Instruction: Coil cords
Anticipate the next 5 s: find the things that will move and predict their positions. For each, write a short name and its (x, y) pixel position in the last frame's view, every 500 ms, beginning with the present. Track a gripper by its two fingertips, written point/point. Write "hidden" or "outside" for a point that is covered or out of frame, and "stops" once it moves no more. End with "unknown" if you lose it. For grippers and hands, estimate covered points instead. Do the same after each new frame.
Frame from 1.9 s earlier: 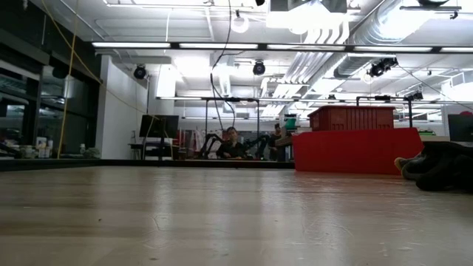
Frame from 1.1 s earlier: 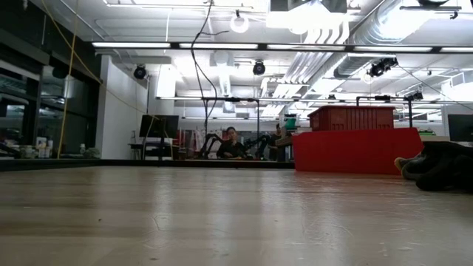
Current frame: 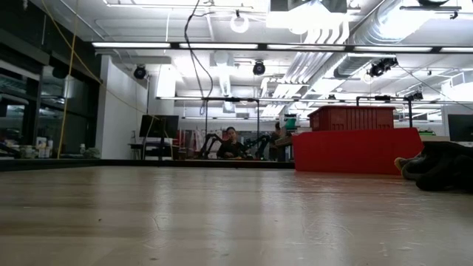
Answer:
black cord: (199, 55) (197, 46) (222, 63) (231, 56) (220, 70) (216, 80) (220, 87) (216, 90) (212, 93) (207, 96) (201, 98)

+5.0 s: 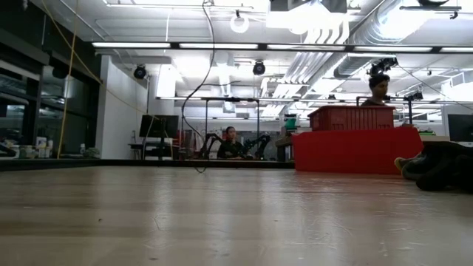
robot's right gripper: outside outside outside (272, 6)/(277, 11) (281, 4)/(286, 10) (280, 1)/(285, 8) stops

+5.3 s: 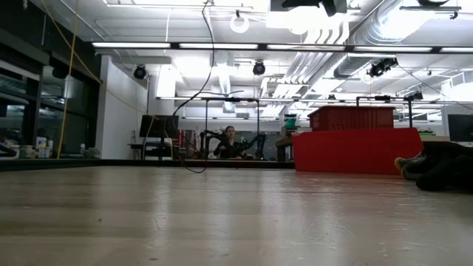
black cord: (196, 102) (196, 102) (196, 102) (198, 103) (203, 103) (234, 96) (221, 94) (222, 94) (223, 94) (225, 94) (227, 92)
robot's right gripper: outside/(282, 5) outside/(281, 5) outside/(281, 4) outside outside outside outside outside outside outside outside/(229, 2)

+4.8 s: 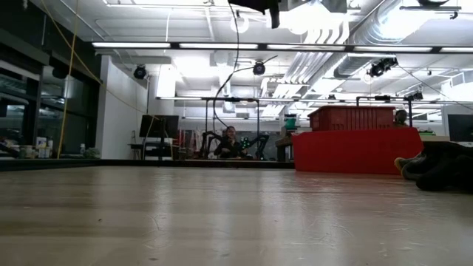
robot's right gripper: outside/(228, 1) outside outside outside outside outside outside stops

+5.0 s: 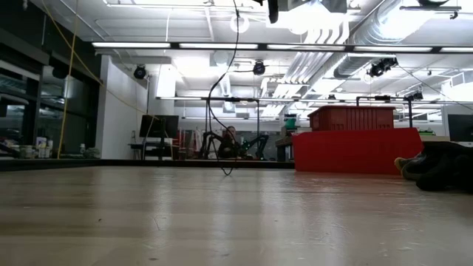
black cord: (225, 97) (225, 96) (224, 96) (224, 97) (224, 96) (224, 95) (221, 86) (218, 74) (229, 65) (247, 67) (239, 71)

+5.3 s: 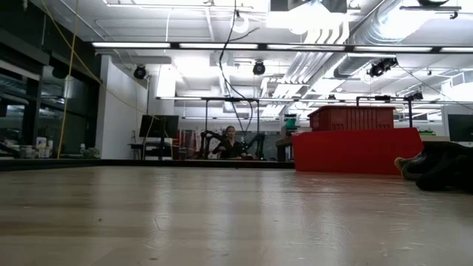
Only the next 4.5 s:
black cord: (235, 74) (207, 78) (220, 86) (225, 80) (238, 87) (238, 106) (245, 108) (247, 110) (253, 111) (257, 111)

